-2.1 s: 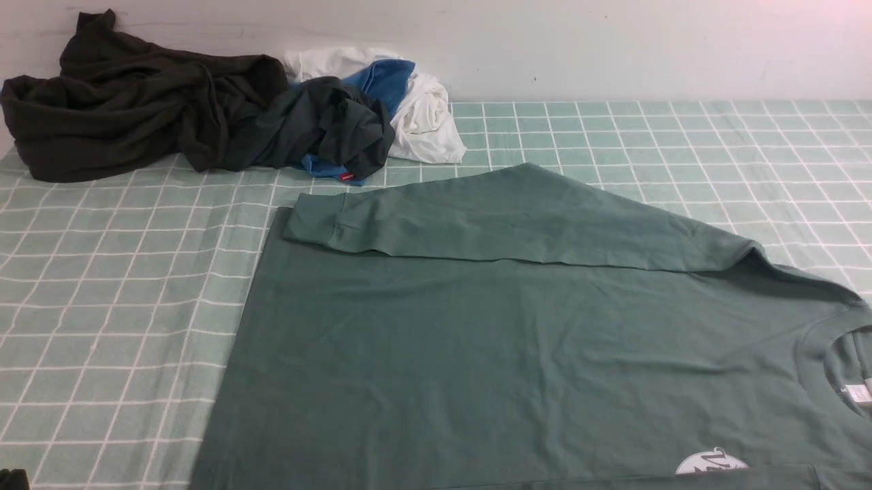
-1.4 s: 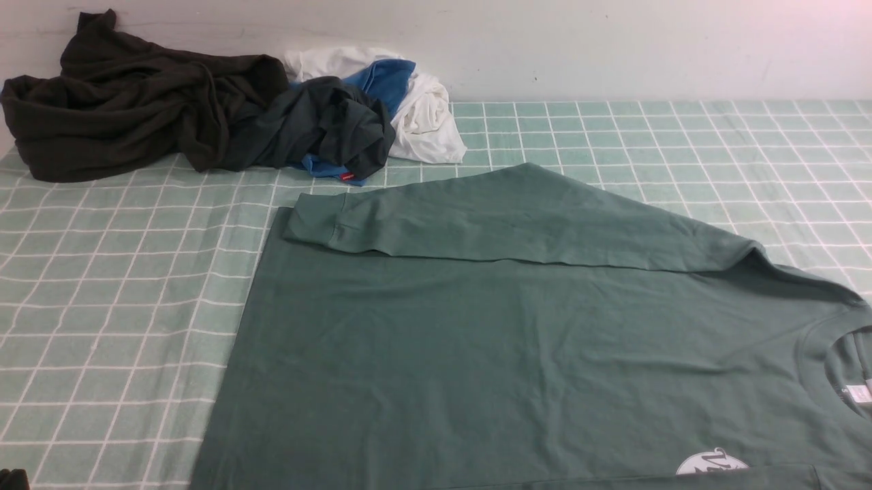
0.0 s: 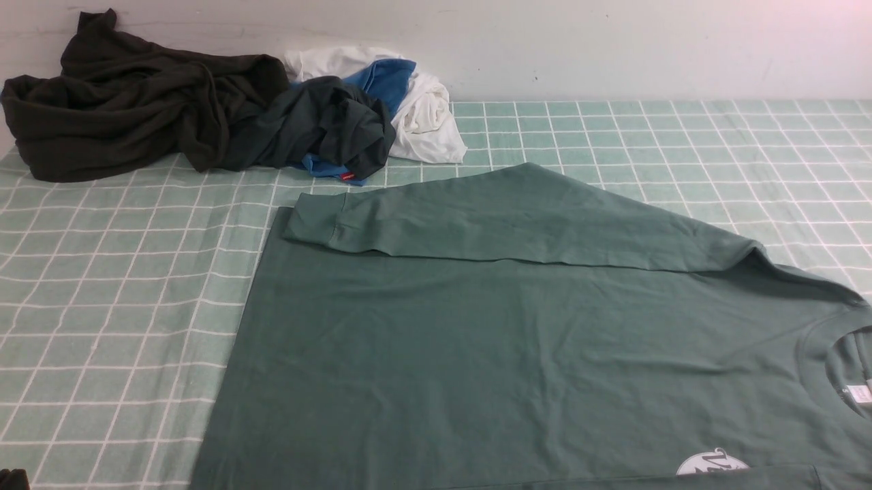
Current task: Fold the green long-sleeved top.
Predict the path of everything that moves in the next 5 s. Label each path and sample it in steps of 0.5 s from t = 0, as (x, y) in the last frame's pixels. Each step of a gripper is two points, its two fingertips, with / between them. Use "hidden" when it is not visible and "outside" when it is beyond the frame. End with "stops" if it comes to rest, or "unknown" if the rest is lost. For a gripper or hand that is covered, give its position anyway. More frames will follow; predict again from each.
robot's left gripper: (21, 486)/(21, 486) (9, 485)/(9, 485) (50, 452)/(50, 452) (37, 435)/(37, 435) outside outside outside outside (253, 363)/(255, 365) (282, 313)/(283, 315) (288, 322)/(289, 324)
robot's right gripper: outside outside outside outside outside outside (793, 473)/(793, 473) (787, 470)/(787, 470) (798, 489)/(822, 478) (795, 479)/(851, 474) (805, 479)/(819, 478)

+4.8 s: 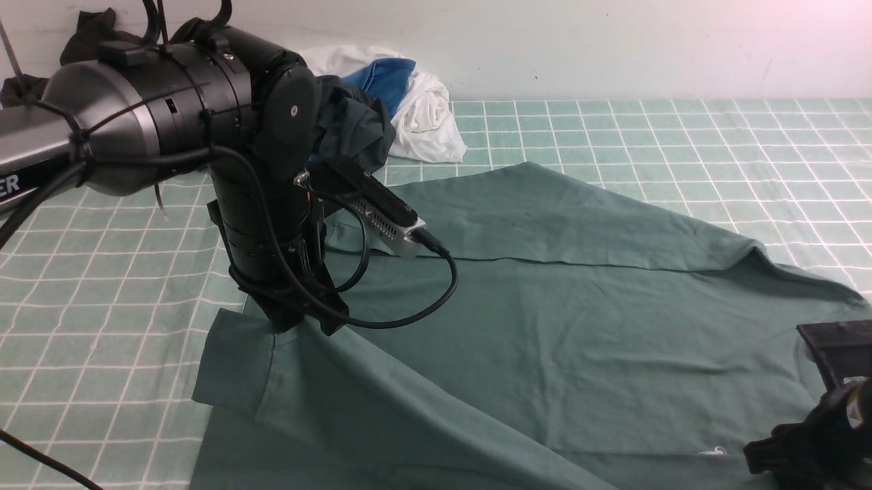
robot's left gripper: (284, 321)/(285, 323) (292, 317)/(294, 319) (334, 263)/(339, 269) (294, 189)/(337, 209) (281, 230)/(318, 239) (310, 233)/(327, 235) (307, 154)/(309, 154) (255, 412)/(264, 413) outside outside outside
robot's right gripper: (793, 486)/(840, 483) (838, 485)/(840, 485) outside (834, 335)/outside (804, 310)/(852, 305) (803, 310)/(851, 305) (807, 313)/(856, 308) (824, 299)/outside (740, 460)/(775, 427) outside/(760, 452) outside/(761, 451)

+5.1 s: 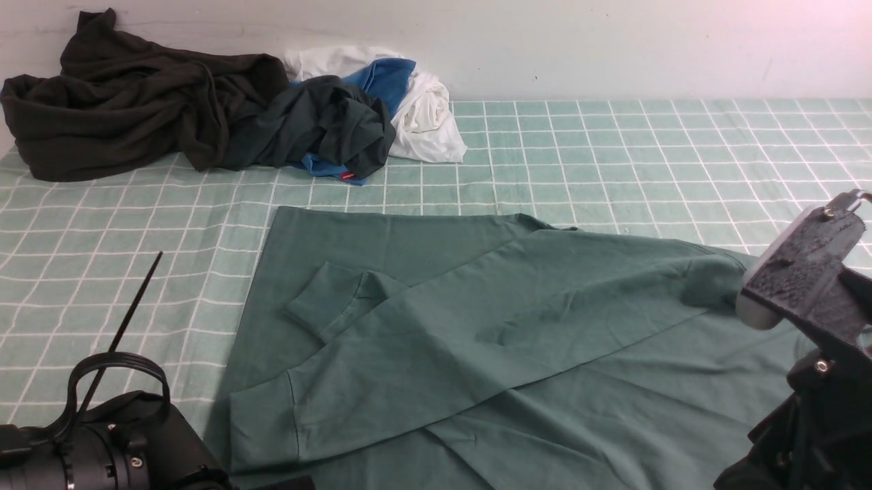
green long-sleeved top: (527, 369) (525, 370) (522, 372) (522, 372) (522, 359) (523, 328) (524, 296) (526, 289) stops
robot's left gripper: outside outside outside outside (209, 395)/(209, 396) (253, 177)/(254, 178) (257, 172)/(282, 192) (292, 198)/(307, 206) (293, 227)/(293, 227) (265, 283)/(265, 283) (267, 335)/(267, 335)
robot's right gripper: outside/(762, 449) outside outside outside (763, 355)/(764, 351) (683, 200)/(684, 197) (684, 169)/(712, 149) (642, 331)/(669, 320) (832, 229)/(868, 218) outside (830, 318)/outside

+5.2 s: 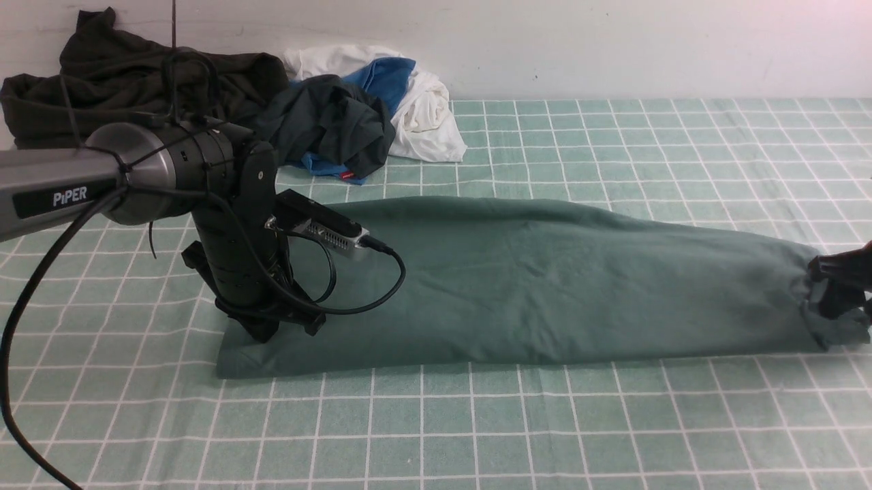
green long-sleeved top: (529, 287) (509, 279) (479, 270) (456, 275) (443, 283) (433, 289) stops
robot's left gripper: (267, 335)/(267, 335) (245, 270)/(245, 270) (108, 182)/(108, 182) outside outside outside outside stops
robot's right gripper: (824, 317)/(864, 321) outside (523, 82)/(526, 81) (307, 226)/(325, 216) (352, 308)/(385, 283) (402, 156)/(426, 137) (595, 143)/(595, 143) (762, 315)/(762, 314) (744, 334)/(744, 334) outside outside

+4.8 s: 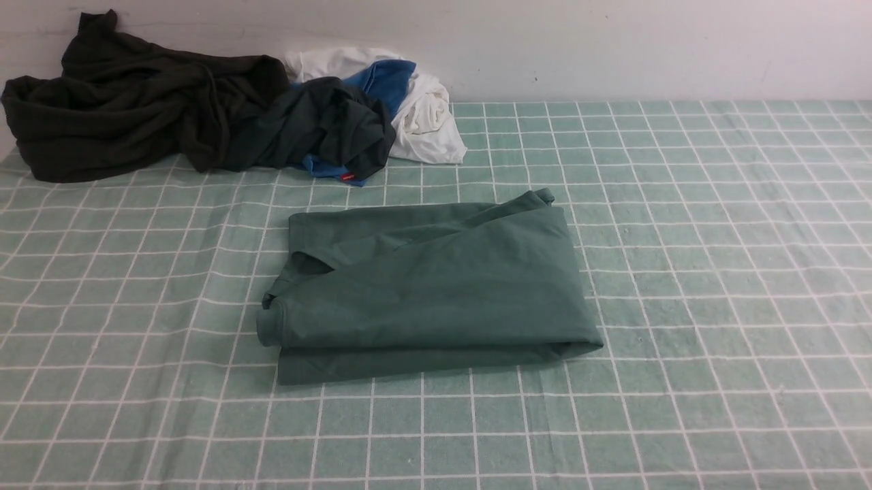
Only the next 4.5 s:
robot's left gripper: outside outside outside outside outside outside (32, 487)/(32, 487) stops

